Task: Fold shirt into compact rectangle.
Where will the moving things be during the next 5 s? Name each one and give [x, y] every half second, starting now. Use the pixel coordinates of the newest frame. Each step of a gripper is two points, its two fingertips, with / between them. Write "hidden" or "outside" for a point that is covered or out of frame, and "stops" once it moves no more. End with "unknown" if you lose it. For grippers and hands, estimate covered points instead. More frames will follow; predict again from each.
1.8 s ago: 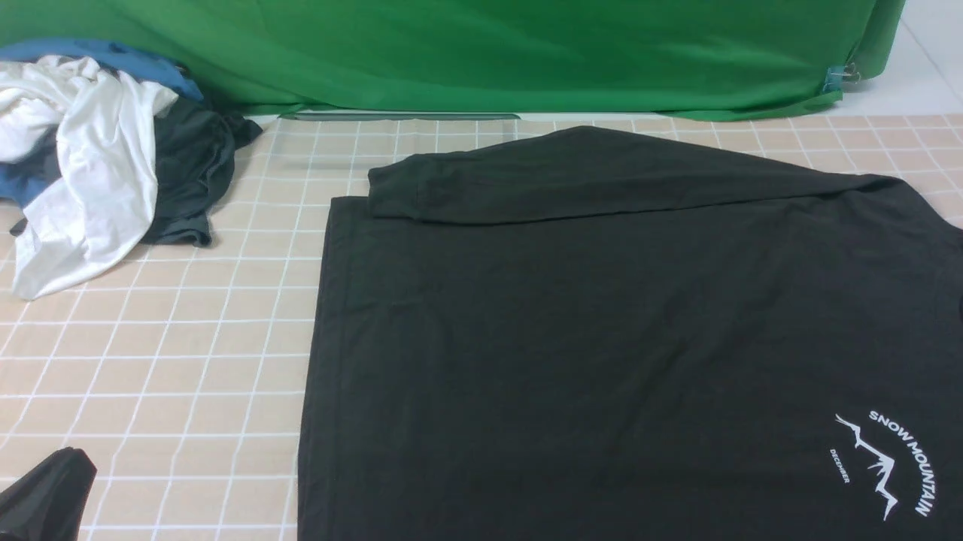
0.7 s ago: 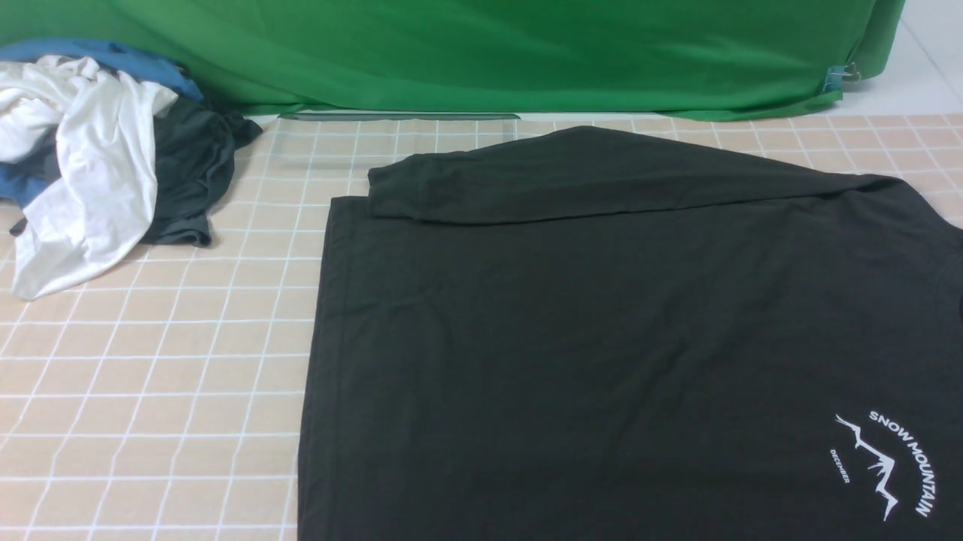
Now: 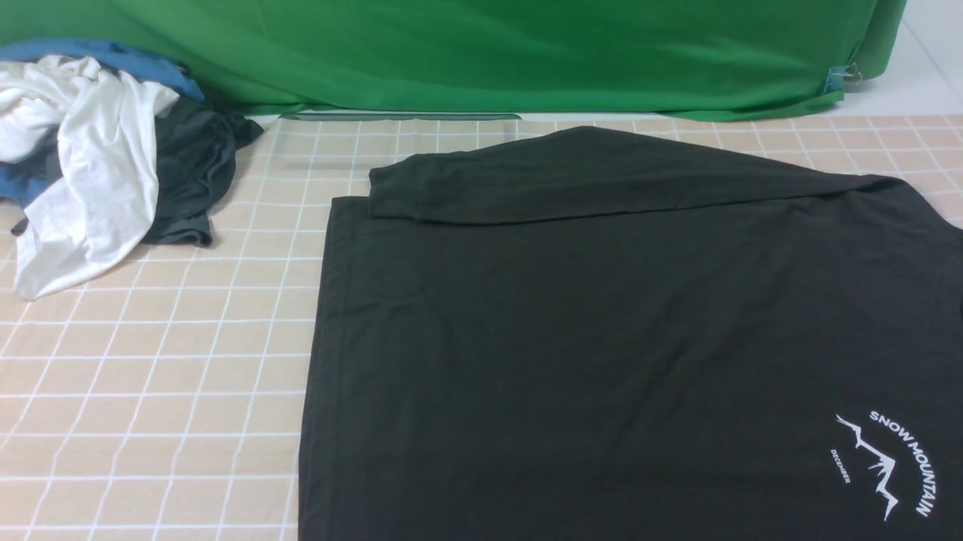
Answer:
black long-sleeve shirt: [640, 368] [640, 368] [640, 368] [640, 368] [630, 368] [593, 368] [572, 368] stops
robot's left gripper: outside [217, 381]/[219, 381] [280, 474]/[286, 473] [293, 458]/[350, 445] [322, 448]/[326, 447] [211, 426]/[215, 425] [167, 427]/[184, 424] [223, 530]/[251, 519] outside outside outside
robot's right gripper: outside outside [903, 375]/[909, 373] [888, 374]/[893, 372] [887, 373]/[892, 371] [884, 355]/[892, 353] [883, 356]/[893, 353] [882, 356]/[893, 353] [881, 346]/[893, 342] [879, 338]/[895, 334] [879, 338]/[895, 334]

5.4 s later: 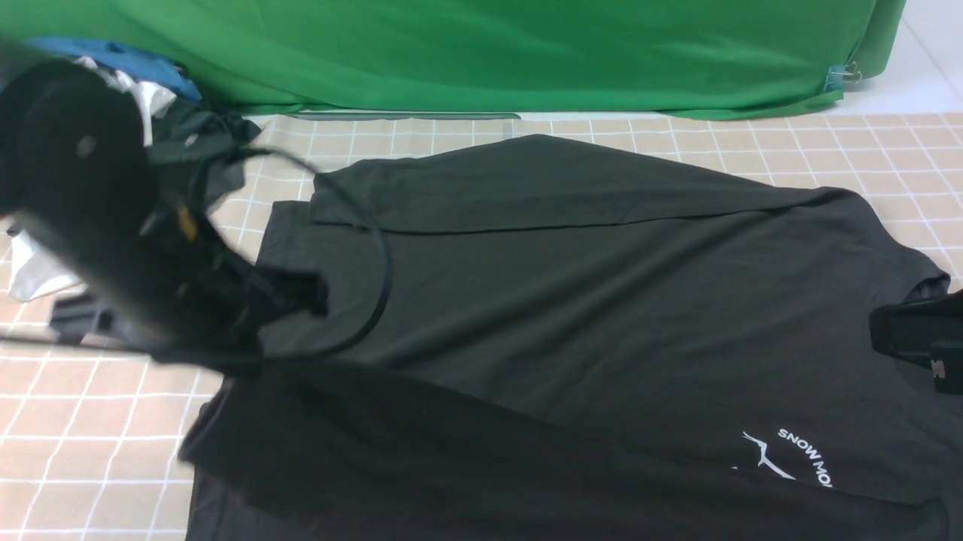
robot's left gripper: [242, 362]/[246, 362] [243, 272]/[248, 272] [258, 256]/[276, 256] [259, 183]/[293, 173] [307, 206]/[335, 199] [326, 201]/[329, 200] [290, 132]/[293, 131] [231, 275]/[235, 273] [235, 435]/[240, 433] [193, 436]/[234, 427] [177, 254]/[179, 254]
robot's right gripper: [878, 327]/[896, 322] [878, 323]/[896, 318] [878, 323]/[896, 318] [878, 323]/[896, 318] [878, 323]/[896, 318] [878, 322]/[896, 317] [878, 320]/[896, 315] [878, 319]/[896, 314] [878, 314]/[897, 309] [880, 313]/[898, 309] [910, 281]/[915, 280]

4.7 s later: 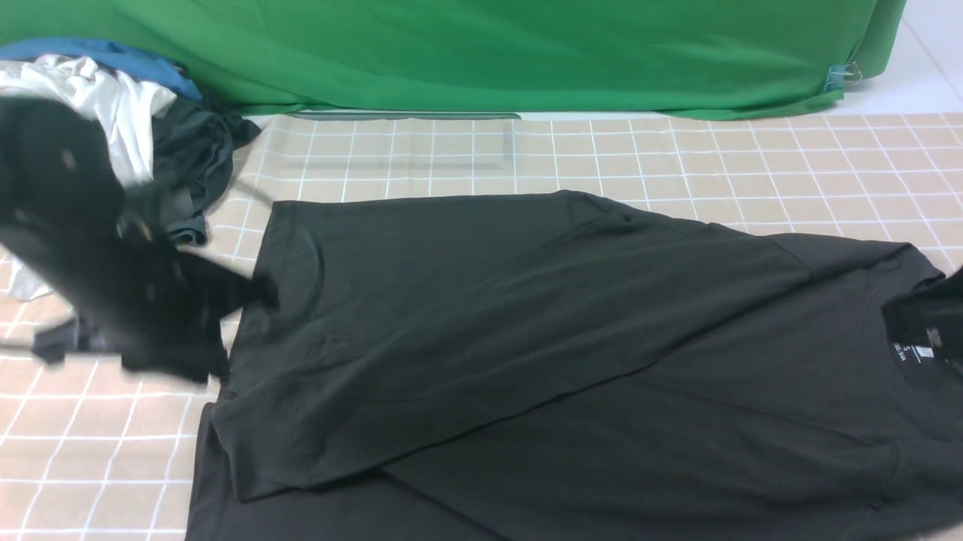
black long-sleeve shirt: [569, 379] [569, 379] [569, 379] [567, 376] [565, 373] [563, 370] [563, 372] [563, 373] [565, 370] [568, 367] [566, 352]
robot's left gripper: [205, 380]/[222, 376] [205, 187]/[207, 186] [257, 201]/[295, 189] [279, 206]/[288, 205] [275, 170]/[277, 170] [267, 132]/[269, 132] [266, 127]/[269, 127] [265, 170]/[269, 170] [262, 196]/[305, 190] [289, 191]/[293, 191] [272, 132]/[274, 132]
robot's right gripper: [894, 317]/[902, 315] [888, 269]/[893, 268] [894, 249]/[899, 249] [890, 243]/[896, 242] [885, 224]/[891, 224] [886, 206]/[904, 207] [779, 266]/[835, 278] [788, 263]/[801, 266] [793, 221]/[801, 222] [793, 213]/[801, 215] [803, 160]/[813, 161]

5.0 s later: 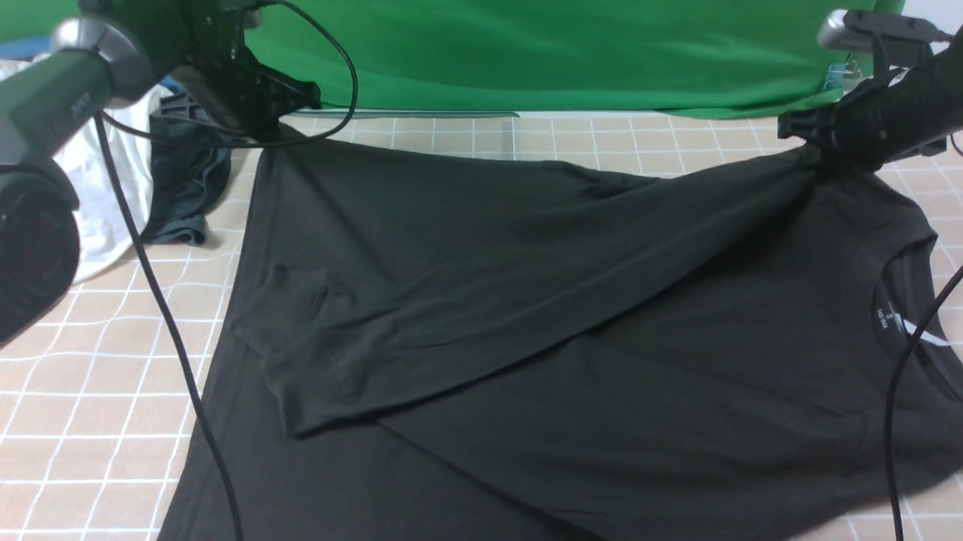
robot's left gripper: [272, 132]/[274, 132] [265, 104]/[284, 103] [237, 111]/[239, 111] [149, 474]/[153, 473] outside/[181, 538] outside [157, 539]/[162, 539] [159, 515]/[163, 513] [163, 507]/[167, 505] [173, 411]/[177, 409] [173, 380]/[178, 378]
robot's right gripper: [803, 160]/[813, 161] [788, 147]/[829, 152] [874, 146]/[880, 146] [901, 250]/[906, 251] [884, 257]/[889, 257] [881, 273]/[886, 273] [920, 343]/[942, 343] [816, 473]/[885, 464] [825, 490]/[847, 484] [862, 406]/[866, 404] [836, 488]/[873, 458]

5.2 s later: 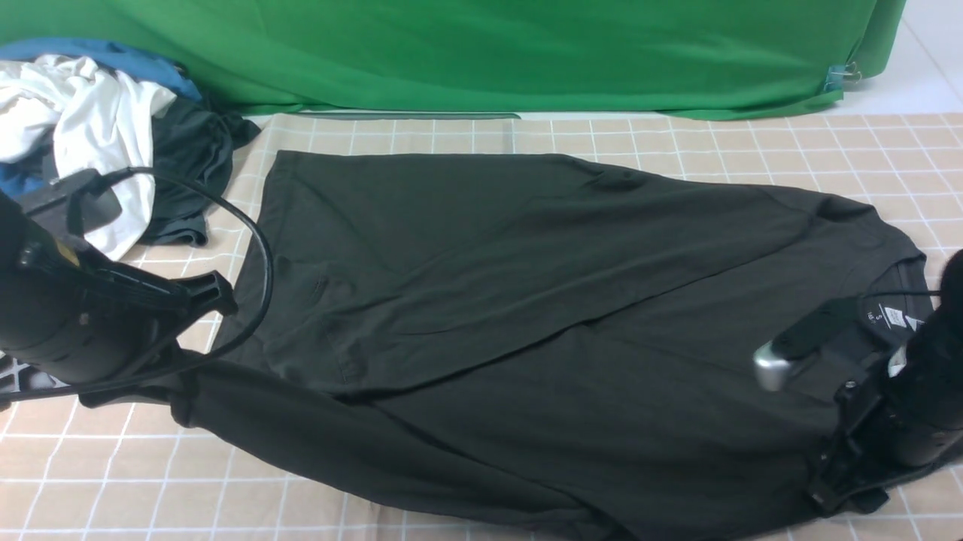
black long-sleeve shirt: [564, 341] [569, 316] [575, 284] [574, 261] [572, 255] [572, 255] [572, 255] [569, 232] [569, 224] [577, 233] [579, 234]
robot's left gripper: [178, 384]/[182, 382] [183, 376]/[188, 375] [190, 266]/[194, 264] [239, 178]/[242, 176] [266, 188]/[269, 186] [267, 194]/[270, 193] [268, 198]/[271, 197] [273, 138]/[276, 136] [274, 139]/[277, 137] [246, 147]/[273, 132] [235, 207]/[237, 206]
robot's right gripper: [813, 504]/[854, 468] [825, 488]/[829, 483] [841, 323]/[845, 320] [797, 215]/[801, 213] [741, 188]/[779, 173] [595, 220]/[625, 192] [604, 230]/[615, 219] [647, 124]/[653, 118] [622, 127]/[629, 121] [599, 112]/[632, 86] [755, 96]/[759, 94]

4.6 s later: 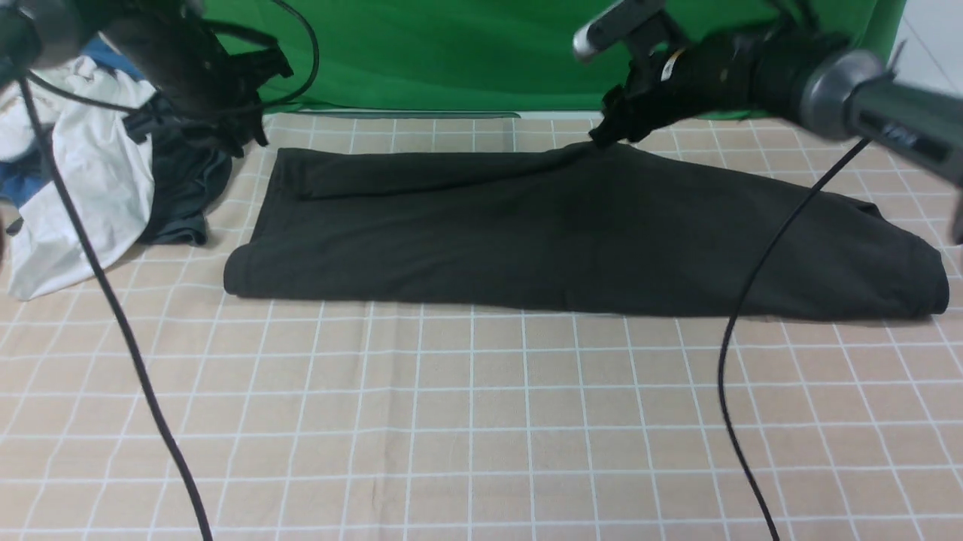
black long-sleeve shirt: [579, 234] [579, 234] [579, 234] [580, 235] [579, 236] [578, 236] [579, 334] [576, 405] [570, 434] stops
robot's left gripper: [242, 145]/[261, 136] [236, 228]/[238, 228] [215, 277]/[272, 261] [261, 280]/[269, 278] [238, 259]/[243, 257] [238, 258]/[243, 257] [192, 314]/[198, 312] [149, 508]/[156, 505] [105, 474]/[154, 457] [230, 439]/[231, 439] [236, 357]/[237, 356]
robot's right gripper: [609, 112]/[636, 92] [786, 105]/[790, 103] [785, 109]/[789, 107] [787, 108]/[790, 107] [939, 253]/outside [864, 291]/[903, 298] outside outside outside [918, 349]/[923, 349] [865, 316]/[874, 315]

